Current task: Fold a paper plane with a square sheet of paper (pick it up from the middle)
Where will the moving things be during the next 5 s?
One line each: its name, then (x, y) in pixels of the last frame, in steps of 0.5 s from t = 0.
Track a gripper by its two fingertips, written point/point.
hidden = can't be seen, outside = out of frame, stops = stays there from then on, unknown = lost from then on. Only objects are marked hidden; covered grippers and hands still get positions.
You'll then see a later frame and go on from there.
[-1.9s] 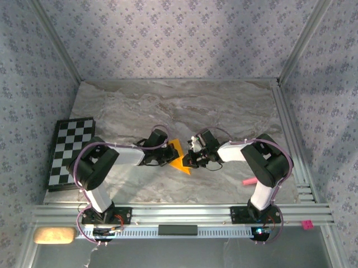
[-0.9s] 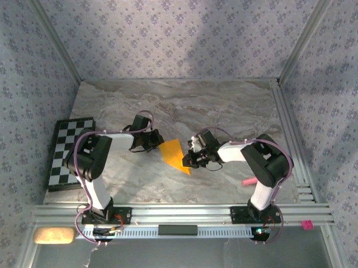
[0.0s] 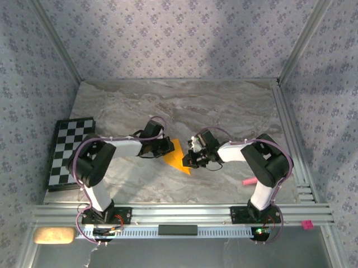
robot's left gripper: (173, 150)/(174, 149) (173, 150)/(173, 150) (173, 150)/(173, 150) (173, 150)/(173, 150) (172, 150)/(173, 150) (172, 150)/(173, 150) (178, 144)/(178, 144) (176, 155)/(177, 155) (167, 147)/(167, 147) (162, 141)/(162, 141) (165, 139)/(166, 139)
robot's right gripper: (182, 166)/(183, 166) (180, 163)/(180, 163) (177, 161)/(177, 161) (188, 174)/(188, 174) (191, 171)/(191, 171) (184, 164)/(184, 164) stops

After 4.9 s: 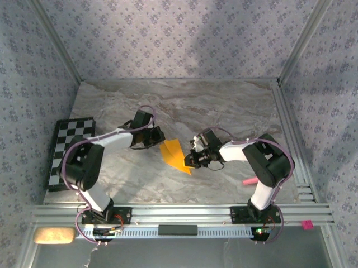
robot's left gripper: (163, 140)/(164, 139) (171, 146)/(173, 146) (174, 154)/(175, 154) (164, 145)/(165, 144) (162, 139)/(165, 138) (179, 154)/(181, 153) stops
robot's right gripper: (184, 166)/(184, 166) (184, 166)/(185, 166) (185, 166)/(185, 166) (185, 166)/(185, 166) (185, 166)/(185, 166) (185, 166)/(185, 166) (186, 168)/(186, 168) (192, 172)/(192, 172) (193, 169)/(196, 171) stops

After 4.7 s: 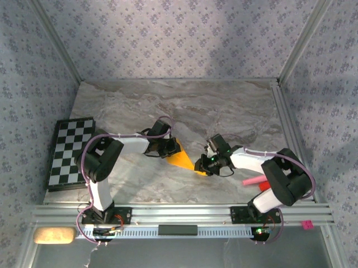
folded orange paper: (178, 155) (178, 154) (178, 154) (178, 155) (183, 150) (197, 137) (207, 129) (204, 137) (192, 151) stops
robot's left gripper: (179, 152)/(180, 152) (179, 152)/(180, 152) (179, 152)/(180, 152) (179, 152)/(180, 151) (177, 152)/(180, 151) (169, 139)/(178, 135) (154, 134)/(167, 130) (138, 136)/(151, 128) (135, 139)/(148, 131) (153, 141)/(163, 136) (164, 140)/(173, 136)
robot's right gripper: (195, 171)/(198, 172) (193, 165)/(196, 167) (190, 163)/(194, 165) (190, 164)/(192, 165) (190, 165)/(191, 165) (197, 156)/(197, 156) (220, 146)/(220, 146) (212, 153)/(212, 153) (185, 167)/(190, 163) (197, 156)/(199, 156) (193, 163)/(194, 163)

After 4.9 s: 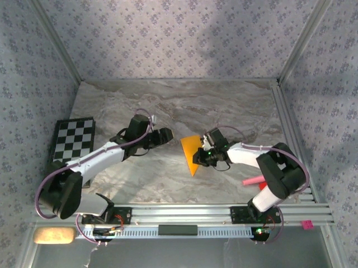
robot's left gripper: (163, 140)/(172, 136) (171, 143)/(176, 141) (179, 147)/(182, 145) (181, 151)/(184, 150) (179, 153)/(182, 151) (179, 153)/(181, 152) (179, 153)/(181, 152) (179, 153)/(181, 152) (179, 153)/(181, 152) (179, 153)/(181, 152) (176, 152)/(183, 149)
robot's right gripper: (193, 162)/(194, 162) (185, 163)/(187, 164) (189, 153)/(192, 154) (199, 152)/(204, 155) (196, 151)/(201, 154) (193, 151)/(198, 154) (191, 149)/(195, 152) (190, 145)/(193, 148) (191, 147)/(194, 149) stops

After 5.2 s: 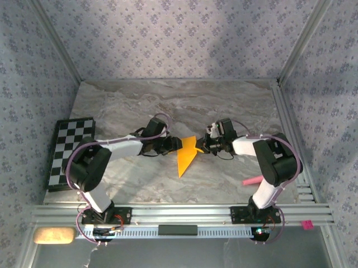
folded orange paper: (186, 154) (185, 155) (186, 155) (186, 155) (188, 153) (190, 152) (193, 150) stops
robot's left gripper: (175, 150)/(182, 147) (179, 153)/(181, 152) (180, 154)/(181, 153) (180, 154)/(181, 153) (176, 149)/(183, 147) (184, 160)/(192, 164) (183, 163)/(190, 168) (183, 163)/(187, 166) (183, 163)/(186, 166) stops
robot's right gripper: (194, 147)/(194, 147) (194, 149)/(194, 149) (192, 148)/(193, 149) (192, 150)/(193, 150) (195, 148)/(195, 148) (198, 148)/(198, 148) (198, 147)/(198, 147) (198, 147)/(198, 147) (198, 147)/(198, 147) (198, 147)/(198, 147) (209, 142)/(214, 149)

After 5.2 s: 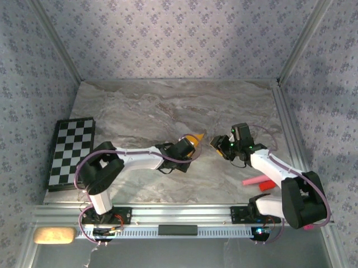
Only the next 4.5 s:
folded orange paper: (192, 146) (193, 147) (196, 148) (199, 148) stops
robot's left gripper: (184, 163)/(185, 163) (187, 164)/(188, 164) (193, 163)/(193, 163) (196, 164)/(197, 164) stops
robot's right gripper: (212, 144)/(217, 150) (210, 148)/(215, 151) (203, 149)/(207, 152) (201, 151)/(202, 152) (201, 149)/(203, 150) stops

